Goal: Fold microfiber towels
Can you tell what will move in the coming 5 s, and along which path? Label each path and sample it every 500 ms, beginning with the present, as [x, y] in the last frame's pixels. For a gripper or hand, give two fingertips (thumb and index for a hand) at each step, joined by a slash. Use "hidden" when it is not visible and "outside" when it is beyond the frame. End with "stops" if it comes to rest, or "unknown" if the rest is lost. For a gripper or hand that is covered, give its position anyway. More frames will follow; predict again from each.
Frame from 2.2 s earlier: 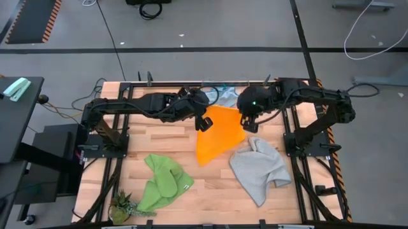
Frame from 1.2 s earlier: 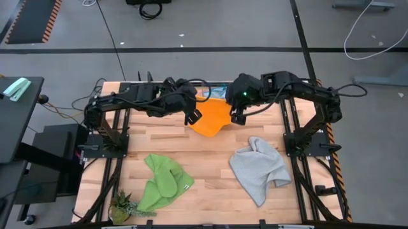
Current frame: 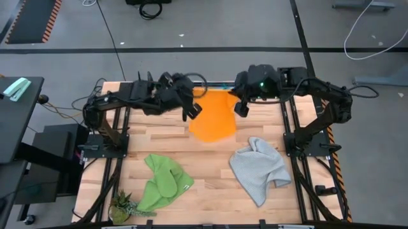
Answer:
orange microfiber towel: [212, 113] [212, 110] [212, 127] [210, 144] [210, 147] [210, 144] [211, 140] [214, 137] [232, 130] [249, 123] [250, 123]
robot's left gripper: [187, 84]/[187, 84] [187, 93]/[187, 93] [191, 126]/[191, 126] [191, 165]/[191, 165] [191, 171]/[191, 171] [192, 144]/[192, 144] [192, 125]/[192, 125] [188, 127]/[188, 127] [174, 122]/[175, 123] [188, 125]/[188, 125] [198, 130]/[199, 131]
robot's right gripper: [233, 90]/[233, 90] [230, 108]/[230, 108] [231, 140]/[231, 140] [232, 166]/[232, 166] [231, 168]/[231, 168] [228, 144]/[228, 144] [228, 128]/[228, 128] [243, 131]/[243, 130] [255, 135]/[258, 131] [237, 138]/[239, 134] [236, 134]/[236, 133]

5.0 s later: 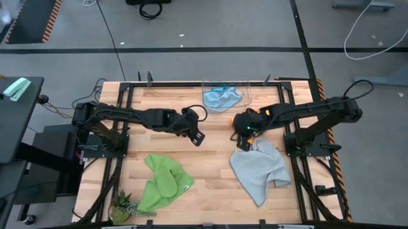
robot's left gripper: [198, 130]/[199, 131] [212, 118]/[213, 119] [227, 122]/[228, 123] [233, 127]/[236, 127] [233, 127]/[235, 127] [231, 124]/[233, 123] [233, 125]/[234, 125] [239, 125]/[240, 125] [239, 130]/[240, 130] [232, 125]/[233, 124] [233, 129]/[237, 127]
robot's right gripper: [236, 134]/[236, 133] [230, 130]/[231, 128] [253, 133]/[253, 131] [269, 142]/[268, 140] [274, 150]/[273, 147] [276, 152]/[275, 150] stops

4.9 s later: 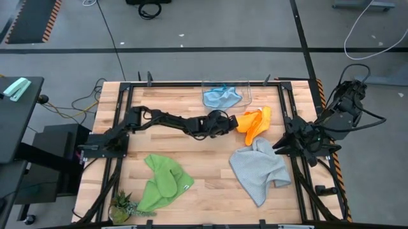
orange microfiber towel: [253, 123] [254, 123] [254, 123] [254, 123] [254, 123] [252, 124] [249, 126] [247, 125] [244, 126] [235, 125] [236, 122]
robot's left gripper: [232, 127]/[235, 125] [240, 124]/[244, 122] [237, 126]/[241, 124] [234, 120]/[238, 118] [235, 116]/[238, 115] [239, 115]/[239, 115] [245, 114]/[245, 114] [245, 108]/[245, 108] [250, 113]/[250, 113] [246, 109]/[246, 109] [246, 105]/[246, 105]
robot's right gripper: [275, 153]/[272, 148] [275, 154]/[272, 148] [274, 154]/[272, 148] [274, 154]/[272, 148] [274, 154]/[272, 148] [275, 153]/[273, 148] [274, 143]/[275, 138] [265, 133]/[267, 128] [247, 126]/[251, 122] [238, 131]/[242, 129] [233, 127]/[234, 126]

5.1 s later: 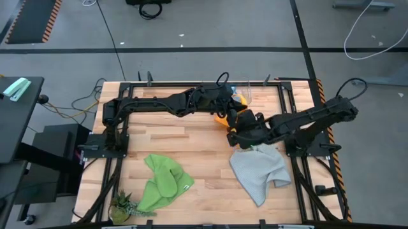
orange microfiber towel: [236, 122] [237, 122] [237, 122] [235, 123] [235, 125] [237, 125] [235, 115] [231, 115] [228, 112] [226, 108] [226, 107]
robot's left gripper: [246, 106]/[247, 106] [247, 106]/[247, 106] [247, 109]/[247, 109] [247, 108]/[247, 108] [248, 112]/[248, 112] [248, 109]/[248, 109] [242, 96]/[242, 96] [237, 92]/[237, 92] [235, 91]/[235, 91] [234, 86]/[234, 86] [234, 86]/[234, 86]
robot's right gripper: [233, 124]/[234, 124] [250, 120]/[250, 120] [247, 109]/[248, 109] [242, 120]/[242, 120] [237, 132]/[237, 132] [245, 145]/[246, 144] [248, 143]/[251, 141] [238, 148]/[241, 146] [238, 142]/[241, 141] [232, 135]/[235, 133] [231, 131]/[234, 129]

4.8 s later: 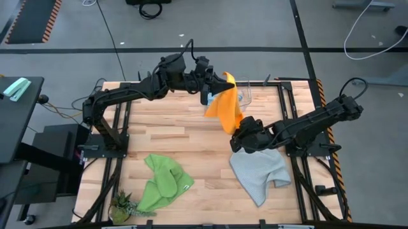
orange microfiber towel: [226, 107] [226, 106] [225, 105] [223, 106] [231, 114] [233, 130] [231, 135] [228, 135] [228, 140] [228, 140] [228, 135]
robot's left gripper: [234, 86]/[234, 86] [234, 84]/[234, 85] [234, 82]/[234, 83] [230, 80]/[230, 80] [223, 84]/[223, 84] [225, 107]/[225, 108] [225, 116]/[225, 117] [218, 117]/[219, 119] [215, 111]/[216, 115] [217, 136]/[217, 139] [218, 141]/[218, 146]
robot's right gripper: [232, 132]/[234, 130] [229, 128]/[232, 126] [230, 124]/[230, 124] [234, 131]/[234, 131] [247, 131]/[247, 131] [245, 143]/[245, 143] [244, 145]/[244, 145] [239, 142]/[239, 142] [237, 138]/[237, 138] [234, 130]/[234, 130] [230, 124]/[230, 124]

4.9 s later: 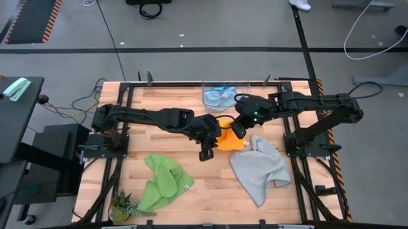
orange microfiber towel: [228, 135] [228, 134] [228, 134] [227, 134] [227, 134] [227, 134] [227, 134] [222, 134] [216, 137] [209, 144] [203, 156]
passerby's hand: outside outside outside outside outside outside outside outside [85, 4]/[93, 6] [65, 14]/[74, 16] [41, 25]/[50, 27]
robot's left gripper: [217, 141]/[217, 146] [218, 141]/[219, 147] [216, 138]/[217, 143] [214, 134]/[215, 139] [213, 132]/[215, 138] [214, 134]/[215, 140] [215, 136]/[216, 138] [210, 137]/[210, 138] [203, 131]/[203, 132] [196, 137]/[196, 137] [191, 161]/[191, 161]
robot's right gripper: [231, 125]/[231, 125] [229, 123]/[229, 123] [229, 123]/[229, 123] [229, 123]/[229, 123] [228, 123]/[228, 123] [227, 122]/[227, 122] [227, 122]/[227, 122] [229, 123]/[229, 123] [231, 134]/[231, 133] [230, 146]/[229, 141] [211, 144]/[209, 138]

